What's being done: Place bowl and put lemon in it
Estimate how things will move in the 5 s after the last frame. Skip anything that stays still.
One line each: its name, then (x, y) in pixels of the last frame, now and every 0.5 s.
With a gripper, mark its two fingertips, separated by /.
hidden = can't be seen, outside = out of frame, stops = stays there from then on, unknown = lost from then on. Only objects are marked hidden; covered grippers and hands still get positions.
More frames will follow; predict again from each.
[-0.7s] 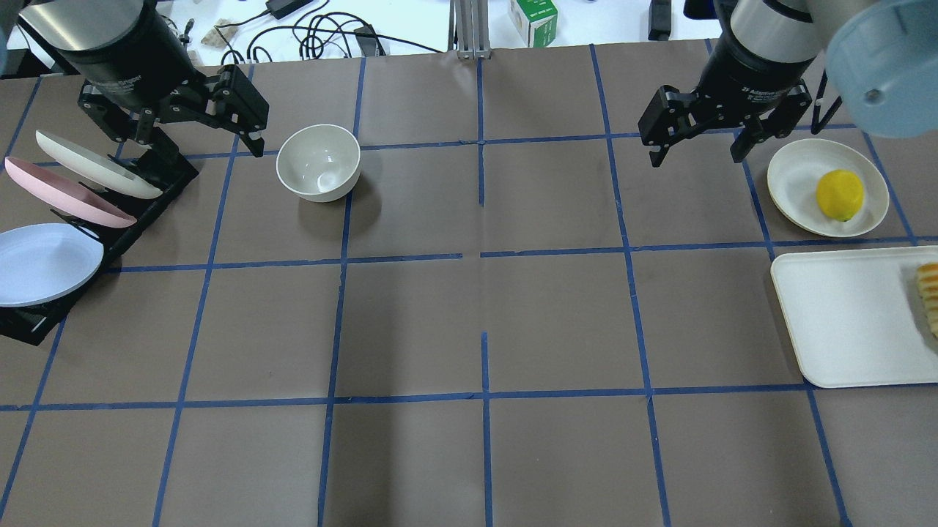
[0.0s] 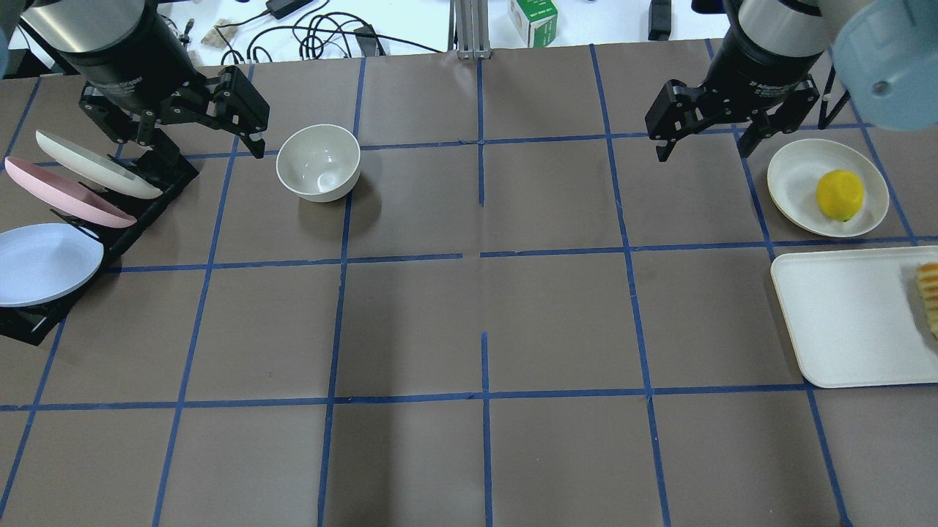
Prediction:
white bowl: (318, 162) (318, 162) (318, 162) (318, 162) (318, 162) (318, 162) (350, 167) (441, 191) (475, 229) stops
yellow lemon: (840, 195) (840, 195) (840, 195) (840, 195) (840, 195) (840, 194) (837, 150) (744, 125) (669, 129) (620, 137) (543, 165)
robot's left gripper: (182, 159)/(259, 152) (183, 160)/(261, 153) (215, 128)/(282, 122) (231, 143)/(282, 138) (257, 176)/(300, 171) (281, 180)/(301, 178) (304, 172)/(304, 172) (405, 208)/(405, 208) (438, 241)/(438, 241) (431, 231)/(445, 229) (341, 186)/(394, 181)
robot's right gripper: (665, 156)/(739, 153) (777, 147)/(851, 149) (826, 173)/(886, 167) (816, 190)/(869, 183) (815, 197)/(853, 192) (827, 187)/(861, 183) (823, 146)/(861, 141) (718, 124)/(759, 119) (648, 126)/(688, 124) (588, 138)/(626, 137) (520, 160)/(557, 160)

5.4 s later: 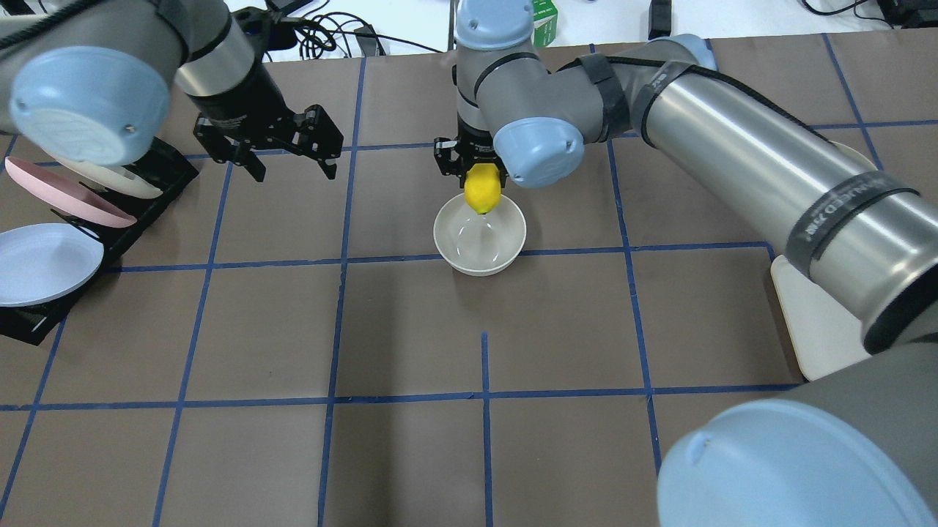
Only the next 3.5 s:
yellow lemon: (482, 187) (474, 226) (478, 237) stops
robot's left gripper: (267, 177)/(332, 173) (223, 178)/(295, 176) (217, 175)/(291, 173) (191, 158)/(265, 152) (181, 148)/(256, 142) (216, 153)/(290, 152) stops
robot's right gripper: (465, 185)/(500, 184) (459, 225)/(493, 221) (463, 232)/(497, 229) (462, 187)/(520, 184) (550, 129)/(621, 133) (599, 136)/(679, 144) (637, 126)/(716, 134) (661, 121)/(741, 127)

